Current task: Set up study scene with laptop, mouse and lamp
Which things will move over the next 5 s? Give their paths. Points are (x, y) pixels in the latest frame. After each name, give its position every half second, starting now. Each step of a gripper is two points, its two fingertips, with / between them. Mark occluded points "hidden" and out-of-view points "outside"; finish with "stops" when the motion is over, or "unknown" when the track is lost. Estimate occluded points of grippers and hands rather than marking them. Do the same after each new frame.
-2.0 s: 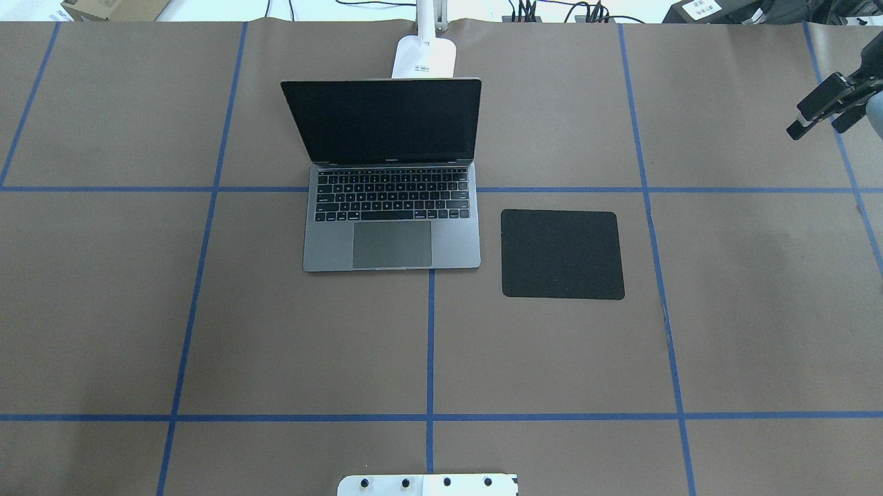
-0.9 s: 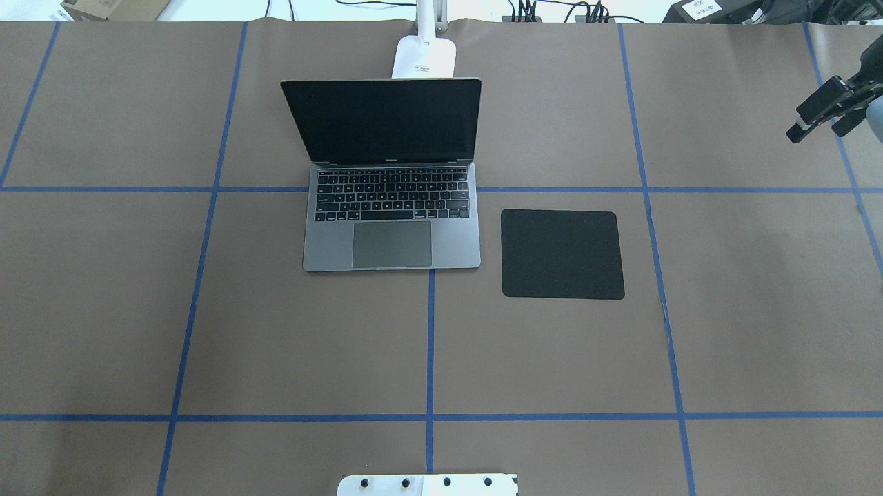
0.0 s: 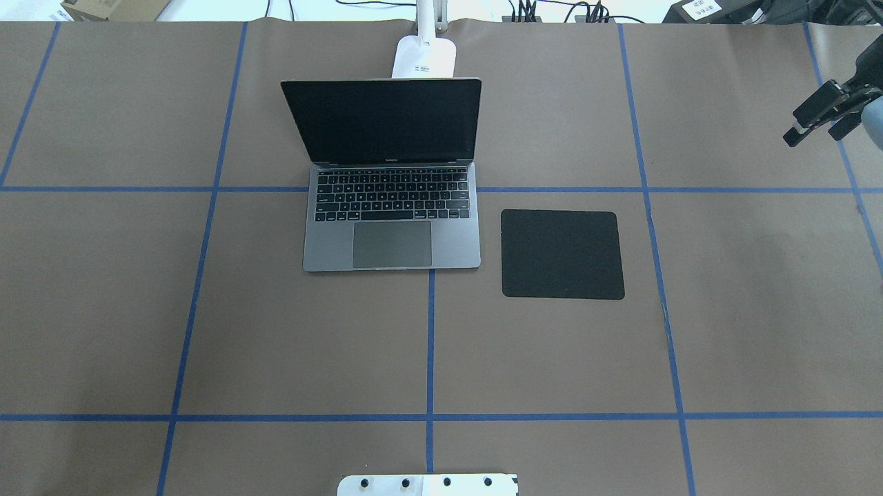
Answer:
white computer mouse: hidden hidden (104, 492) (144, 474) (194, 439) (294, 378) (377, 338) (459, 295) (530, 246) (551, 233) (557, 237)
robot's left gripper: outside outside outside (143, 477)/(173, 476) (205, 421)/(236, 418) (286, 379)/(320, 376) (374, 336)/(410, 333) (454, 291)/(489, 287) (516, 244)/(549, 241) (534, 232)/(566, 229) (537, 239)/(569, 236)
robot's right gripper: (790, 142)/(832, 136) (784, 144)/(826, 139) (780, 144)/(821, 139) (779, 144)/(821, 139) (778, 144)/(819, 140) (776, 144)/(817, 141) stops

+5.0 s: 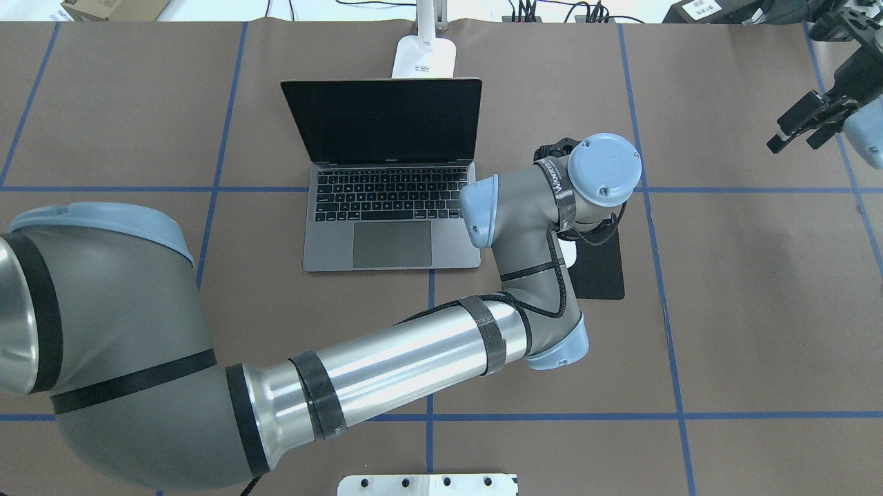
white computer mouse: (557, 237) (558, 252) (556, 259) stops
robot's left gripper: (537, 239)/(569, 236) (540, 256)/(572, 253) (539, 261)/(571, 258) (537, 261)/(574, 258) (537, 251)/(583, 246) (444, 246)/(494, 244) (237, 240)/(287, 248) outside/(40, 238) outside outside outside
robot's right gripper: (774, 148)/(811, 144) (773, 148)/(811, 144) (773, 148)/(811, 144) (773, 148)/(811, 145) (773, 148)/(810, 144) (774, 146)/(811, 142) (790, 144)/(829, 137) (810, 143)/(853, 134) (866, 126)/outside outside outside

